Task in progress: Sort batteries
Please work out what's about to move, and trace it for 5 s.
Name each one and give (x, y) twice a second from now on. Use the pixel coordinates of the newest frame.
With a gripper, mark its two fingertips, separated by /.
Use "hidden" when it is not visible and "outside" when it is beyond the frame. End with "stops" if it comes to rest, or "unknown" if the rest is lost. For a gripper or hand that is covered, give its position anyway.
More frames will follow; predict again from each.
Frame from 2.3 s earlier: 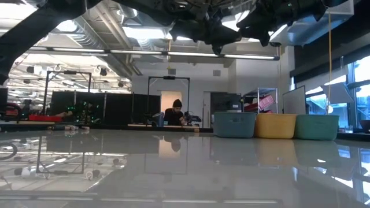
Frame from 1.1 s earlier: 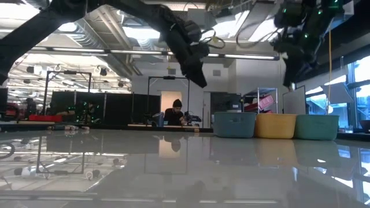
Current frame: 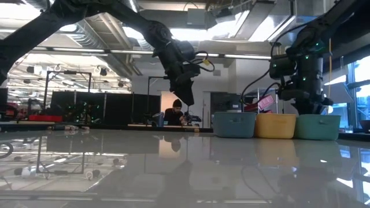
black and copper battery: (192, 130) (192, 130) (192, 130) (192, 130) (192, 130) (192, 130) (192, 130) (203, 130) (206, 131) stops
robot's left gripper: (189, 104)/(192, 103) (190, 104)/(192, 103) (187, 104)/(189, 105) (188, 116)/(188, 118) (190, 124)/(190, 125) (186, 127)/(186, 128) (188, 129)/(187, 131) (189, 130)/(188, 131) (192, 118)/(197, 116) (202, 117)/(209, 116) (204, 129)/(212, 126)
robot's right gripper: (307, 130)/(310, 130) (305, 129)/(308, 130) (301, 126)/(309, 127) (282, 90)/(290, 92) (278, 79)/(286, 81) (277, 80)/(285, 83) (275, 79)/(283, 82) (276, 80)/(284, 83) stops

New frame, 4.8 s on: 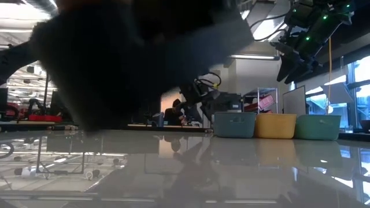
black and copper battery: (209, 131) (210, 131) (208, 131) (206, 131) (203, 131) (201, 131) (200, 131) (199, 131) stops
robot's left gripper: (202, 121)/(210, 119) (204, 128)/(212, 125) (208, 116)/(215, 112) (216, 119)/(221, 116) (206, 120)/(206, 120) (201, 121)/(201, 121) (184, 120)/(184, 120) (193, 122)/(196, 121) (195, 123)/(202, 121) (199, 121)/(206, 119) (201, 127)/(205, 125)

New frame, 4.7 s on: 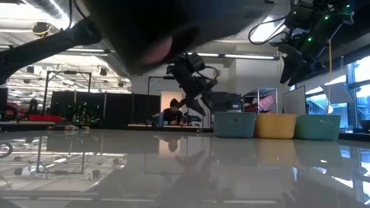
black and copper battery: (198, 131) (195, 131) (191, 130) (192, 130) (186, 130) (184, 130) (183, 130) (182, 130) (182, 130) (185, 118) (209, 86)
robot's left gripper: (205, 114)/(212, 111) (201, 128)/(203, 127) (181, 130)/(182, 130) (201, 123)/(201, 123) (196, 132)/(196, 132) (175, 118)/(175, 118) (182, 116)/(184, 116) (179, 125)/(185, 125) (178, 133)/(182, 132) (178, 130)/(179, 129) (215, 71)/(215, 69)
robot's right gripper: (282, 84)/(290, 86) (282, 84)/(290, 87) (285, 86)/(292, 88) (284, 85)/(291, 87) (284, 85)/(292, 88) (285, 86)/(292, 88) (285, 86)/(292, 88) (285, 85)/(292, 88) (285, 85)/(292, 88) (287, 86)/(294, 89) (252, 55)/(253, 65)

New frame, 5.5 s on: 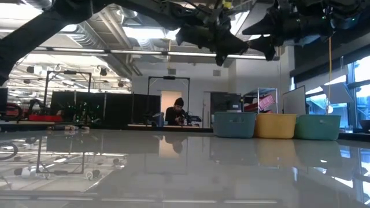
black and copper battery: (247, 46) (247, 46) (250, 39) (249, 39) (252, 45) (267, 65) (296, 103) hidden hidden hidden hidden
robot's left gripper: (245, 48)/(245, 46) (244, 50)/(244, 48) (248, 42)/(248, 40) (250, 37)/(250, 35) (250, 43)/(251, 40) (219, 81)/(222, 75) (155, 98)/(157, 95) (155, 97)/(157, 95) (157, 98)/(159, 96) (150, 90)/(151, 87) (106, 86)/(109, 85)
robot's right gripper: (242, 34)/(241, 45) (245, 28)/(245, 37) (248, 31)/(248, 41) (248, 31)/(248, 39) (248, 37)/(248, 39) (271, 62)/(273, 63) (295, 103)/(296, 103) (303, 123)/(305, 123) (304, 126)/(306, 126) (301, 126)/(308, 126) (280, 97)/(287, 99)

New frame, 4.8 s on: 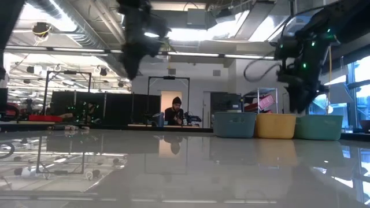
black and copper battery: (56, 128) (56, 128) (56, 128) (56, 128) (56, 128) (72, 118) (145, 71) (181, 36) (200, 35) (205, 40) (205, 40)
robot's left gripper: (132, 79)/(134, 77) (72, 105)/(78, 107) (59, 115)/(66, 117) (54, 124)/(61, 127) (53, 130)/(61, 131) (58, 131)/(60, 131) (140, 87)/(141, 85) (182, 35)/(182, 33) (203, 39)/(203, 37) (206, 46)/(206, 43) (206, 46)/(206, 44)
robot's right gripper: (293, 114)/(300, 115) (262, 78)/(267, 83) (259, 85)/(263, 90) (259, 86)/(264, 90) (258, 85)/(262, 89) (257, 84)/(261, 89) (241, 54)/(242, 62) (218, 28)/(216, 39) (206, 30)/(204, 40) (206, 29)/(204, 39) (203, 33)/(201, 43)

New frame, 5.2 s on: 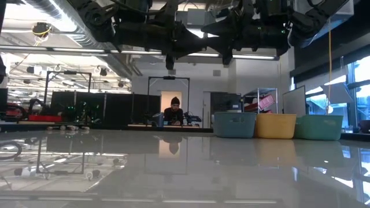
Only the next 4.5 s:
black and copper battery: (205, 40) (205, 42) (249, 73) (293, 104) (305, 111) hidden hidden hidden hidden hidden
robot's left gripper: (206, 47)/(206, 44) (205, 49)/(206, 45) (188, 72)/(192, 64) (182, 78)/(186, 71) (182, 78)/(186, 71) (182, 79)/(186, 71) (178, 82)/(183, 75) (127, 104)/(135, 103) (91, 116)/(99, 117) (73, 116)/(81, 119)
robot's right gripper: (201, 31)/(199, 41) (200, 37)/(200, 40) (218, 56)/(218, 58) (283, 102)/(284, 103) (300, 119)/(303, 118) (296, 132)/(299, 132) (295, 131)/(302, 129) (278, 98)/(286, 100) (271, 84)/(278, 87) (271, 84)/(278, 87)

